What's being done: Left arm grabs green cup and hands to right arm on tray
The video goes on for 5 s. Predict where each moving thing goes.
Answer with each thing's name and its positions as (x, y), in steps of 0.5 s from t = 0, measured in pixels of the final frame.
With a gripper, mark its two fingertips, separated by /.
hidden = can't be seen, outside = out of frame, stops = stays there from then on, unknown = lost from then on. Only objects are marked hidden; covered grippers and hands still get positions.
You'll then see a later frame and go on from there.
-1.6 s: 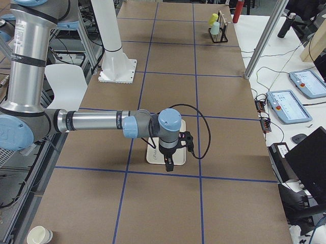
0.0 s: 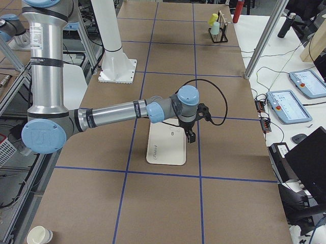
pale green cup: (215, 28) (215, 28) (215, 28) (215, 28) (215, 28) (215, 28) (215, 28) (216, 27) (216, 24) (216, 21) (216, 17)
robot's left gripper: outside/(192, 1) (206, 0)/(203, 4) (216, 11)/(214, 16) (220, 19)/(218, 25) (219, 22)/(218, 28) (218, 23)/(217, 29) (217, 24)/(216, 30) (217, 24)/(216, 30) (217, 26)/(216, 30) (217, 23)/(216, 27) (218, 14)/(216, 18)
robot's right gripper: (182, 127)/(190, 140) (191, 108)/(197, 122) (191, 106)/(197, 119) stops

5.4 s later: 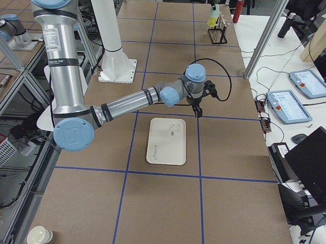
pale green cup: (214, 11) (213, 13) (211, 15) (199, 17) (185, 19) (174, 20) (174, 13) (174, 15) stops
robot's left gripper: (216, 8)/(215, 12) (214, 8)/(215, 10) (209, 16)/(210, 15) (196, 22)/(198, 20) (183, 27)/(184, 24) (173, 23)/(176, 18) (173, 17)/(177, 10) (173, 18)/(177, 12) (171, 20)/(176, 14) stops
robot's right gripper: (191, 103)/(197, 116) (195, 91)/(198, 105) (199, 74)/(199, 88) (198, 57)/(196, 72) (188, 39)/(187, 54) (177, 22)/(176, 36) (170, 18)/(170, 30) (168, 13)/(168, 25) (170, 12)/(169, 25) (171, 10)/(171, 23) (173, 9)/(172, 21)

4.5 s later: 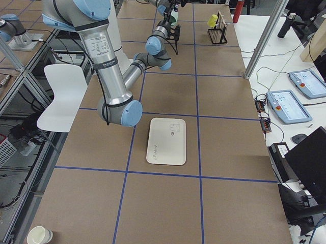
pale green cup: (173, 17) (172, 17) (172, 17) (172, 17) (172, 17) (172, 17) (172, 17) (172, 18) (173, 24) (180, 40) (187, 57)
robot's left gripper: (171, 21)/(175, 14) (170, 21)/(175, 14) (169, 22)/(174, 15) (169, 22)/(173, 16) (168, 21)/(173, 15) (168, 21)/(173, 15) (168, 21)/(173, 15) (168, 23)/(173, 14) (168, 23)/(173, 14) (170, 26)/(174, 18) (179, 30)/(181, 26)
robot's right gripper: (171, 10)/(171, 23) (173, 9)/(172, 21) (174, 7)/(173, 20) (175, 6)/(174, 19) (175, 7)/(174, 19) (173, 9)/(173, 18) (171, 13)/(171, 16) (169, 14)/(169, 15) (171, 18)/(171, 19) (182, 34)/(182, 35) (191, 54)/(190, 54)

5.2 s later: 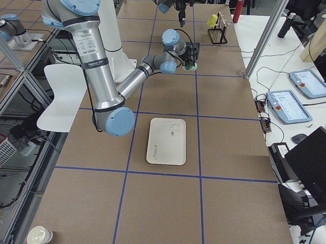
pale green cup: (190, 64) (180, 82) (170, 101) (164, 116) (166, 122) (168, 127) (170, 131) (170, 131) (170, 131) hidden hidden
robot's left gripper: (182, 28)/(183, 26) (184, 22)/(184, 23) (185, 12)/(182, 16) (184, 6)/(180, 11) (185, 1)/(180, 6) (185, 1)/(181, 5) outside/(181, 4) outside outside stops
robot's right gripper: (191, 60)/(191, 61) (185, 75)/(185, 75) (174, 98)/(174, 99) (163, 114)/(163, 114) (166, 124)/(166, 124) (172, 120)/(174, 126) (177, 111)/(181, 122) (180, 120)/(186, 133) (173, 139)/(178, 154) (164, 149)/(168, 165) (161, 153)/(164, 169)

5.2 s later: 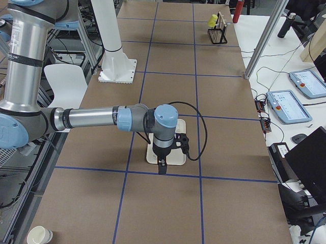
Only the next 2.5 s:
robot's right gripper: (159, 155)/(161, 172) (155, 157)/(155, 175) (155, 154)/(156, 172) stops

